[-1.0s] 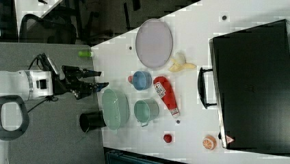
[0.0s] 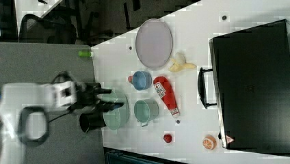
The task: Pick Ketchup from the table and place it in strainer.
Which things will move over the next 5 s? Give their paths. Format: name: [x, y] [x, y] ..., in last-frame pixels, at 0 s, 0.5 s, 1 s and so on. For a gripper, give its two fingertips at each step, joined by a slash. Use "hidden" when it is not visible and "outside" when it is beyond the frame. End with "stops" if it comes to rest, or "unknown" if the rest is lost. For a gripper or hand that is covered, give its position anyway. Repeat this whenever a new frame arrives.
red ketchup bottle: [166, 95] [166, 95] [167, 95] [167, 96] [165, 95] [148, 94] [116, 93] [105, 96] [109, 104] [113, 111] [114, 113]
black robot gripper: [111, 91]/[124, 104] [128, 92]/[140, 100] [144, 92]/[156, 95] [161, 92]/[172, 91] [163, 93]/[172, 91] [147, 92]/[155, 90] [115, 91]/[124, 89] [104, 95]/[112, 93] [107, 103]/[114, 103] [109, 111]/[116, 112] [103, 108]/[112, 113]

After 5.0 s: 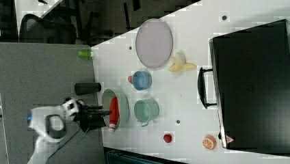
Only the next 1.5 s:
black robot gripper: [102, 107]/[111, 112] [77, 92]/[86, 105] [87, 90]/[97, 109] [97, 89]/[107, 112]

